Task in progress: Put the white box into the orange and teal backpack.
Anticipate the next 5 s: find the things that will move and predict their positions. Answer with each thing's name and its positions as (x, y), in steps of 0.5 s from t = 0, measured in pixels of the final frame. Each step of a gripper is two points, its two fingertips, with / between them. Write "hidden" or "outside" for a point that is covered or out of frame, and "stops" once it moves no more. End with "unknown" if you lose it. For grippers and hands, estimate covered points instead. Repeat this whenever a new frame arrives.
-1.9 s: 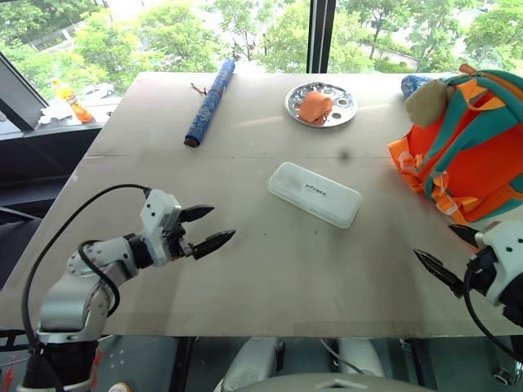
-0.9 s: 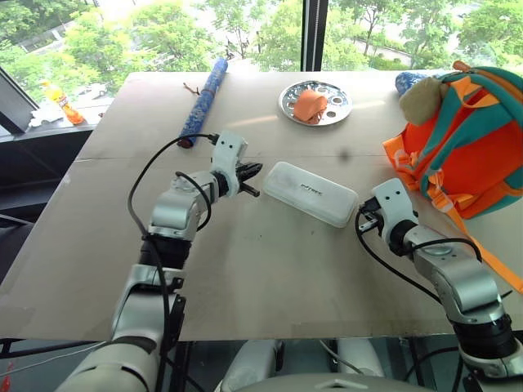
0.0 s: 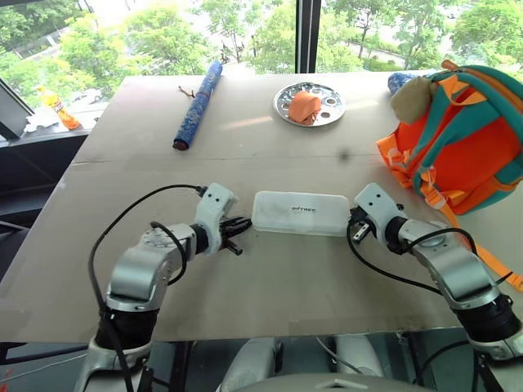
white plastic box: (301, 213) (293, 214) (278, 215) (278, 214) (278, 192) (280, 182) (275, 179) (269, 149) (313, 143) (369, 150) hidden
orange and teal backpack: (468, 145) (468, 145) (468, 145) (468, 145) (468, 144) (465, 140) (462, 136) (441, 161) (444, 177) (454, 176) (452, 183)
beige plush keychain: (413, 100) (413, 100) (413, 100) (413, 100) (413, 100) (413, 100) (408, 98) (390, 154) (398, 176) (415, 173) (395, 174)
left gripper: (251, 219)/(252, 223) (253, 215)/(257, 217) (259, 212)/(265, 212) (265, 220)/(270, 219) (265, 203)/(270, 200) (264, 197)/(270, 193) (261, 194)/(266, 191) (253, 166)/(258, 162) (290, 157)/(296, 158) (340, 159)/(346, 164) (411, 169)/(414, 176)
right gripper: (351, 210)/(349, 214) (342, 203)/(340, 207) (327, 198)/(326, 203) (347, 191)/(338, 197) (425, 154)/(382, 167) (452, 141)/(411, 148) (431, 132)/(404, 132) (431, 172)/(420, 181) (443, 196)/(436, 209) (442, 193)/(436, 203) (409, 197)/(402, 207)

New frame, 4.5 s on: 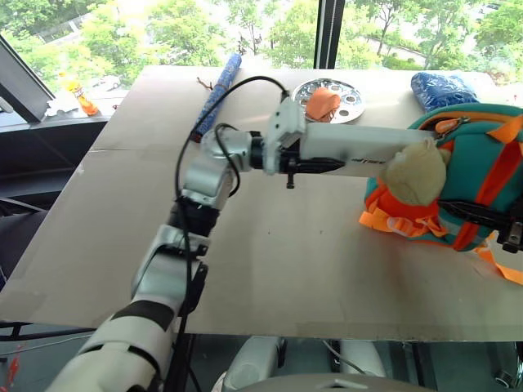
orange and teal backpack: (454, 176) (452, 183) (446, 185) (433, 178) (411, 177) (409, 184) (414, 187) (412, 185) (406, 177) (403, 172) (420, 177)
beige plush keychain: (415, 173) (395, 174) (384, 176) (366, 168) (318, 150) (324, 154) (336, 149) (334, 151) (311, 168) (300, 200) (315, 208)
left gripper: (340, 159)/(346, 164) (411, 169)/(414, 176) (431, 173)/(435, 180) (387, 156)/(390, 171) (312, 162)/(324, 178) (310, 157)/(320, 171) (325, 147)/(338, 172) (327, 151)/(332, 162) (304, 168)/(307, 174) (293, 199)/(295, 204) (306, 205)/(313, 214)
right gripper: (442, 193)/(436, 203) (409, 197)/(402, 207) (389, 190)/(382, 199) (399, 177)/(391, 186) (364, 190)/(356, 199) (358, 202)/(350, 211) (362, 207)/(354, 216) (364, 192)/(356, 200) (376, 179)/(368, 186) (388, 172)/(380, 179) (413, 186)/(403, 196)

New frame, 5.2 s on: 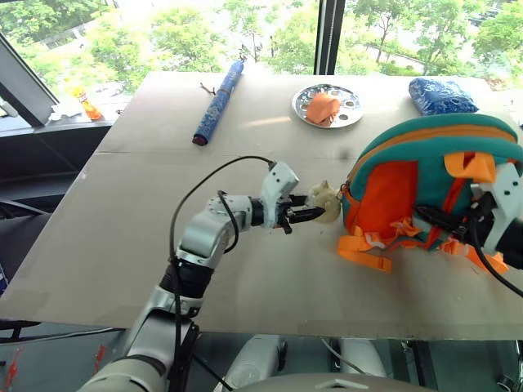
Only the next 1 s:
beige plush keychain: (324, 203) (320, 219) (319, 215)
left gripper: (315, 198)/(325, 211) (279, 200)/(297, 225) (234, 221)/(254, 245)
right gripper: (427, 196)/(415, 209) (481, 216)/(443, 247) (501, 265)/(467, 296)

